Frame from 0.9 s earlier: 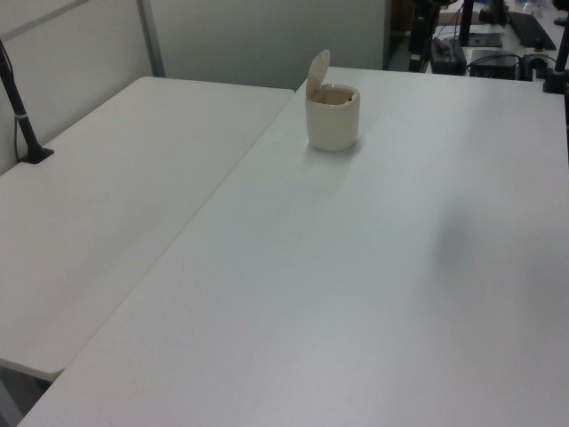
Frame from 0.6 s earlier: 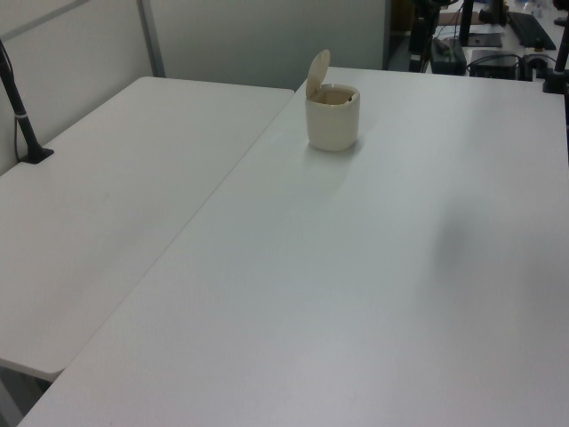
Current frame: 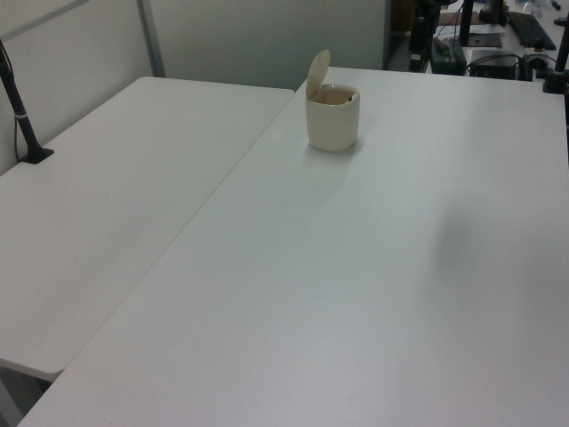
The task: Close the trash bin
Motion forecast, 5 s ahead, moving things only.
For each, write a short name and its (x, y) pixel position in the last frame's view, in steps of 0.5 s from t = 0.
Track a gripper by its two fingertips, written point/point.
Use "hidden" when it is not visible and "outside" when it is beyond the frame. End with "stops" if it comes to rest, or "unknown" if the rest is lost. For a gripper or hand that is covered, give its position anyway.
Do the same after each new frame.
gripper: (425, 54)/(415, 70) (404, 44)/(388, 54) (354, 29)/(349, 28) (327, 20)/(327, 20) (320, 34)/(320, 34) (314, 50)/(314, 50) (313, 53)/(313, 53) (323, 60)/(323, 60) (339, 81)/(339, 80) (346, 91)/(346, 91) (344, 96)/(344, 96)

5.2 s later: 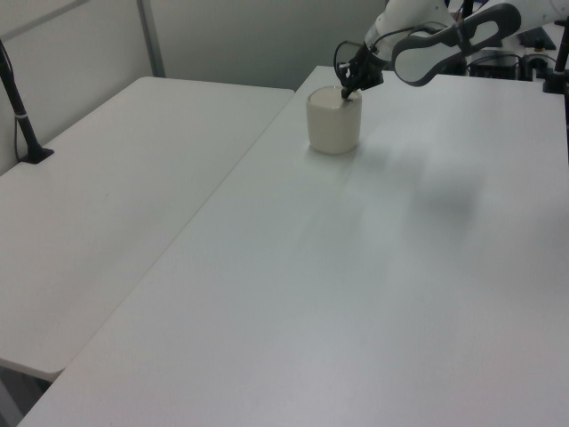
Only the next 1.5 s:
gripper: (344, 96)/(344, 96) (350, 85)/(350, 85) (380, 69)/(368, 68) (430, 60)/(397, 69)

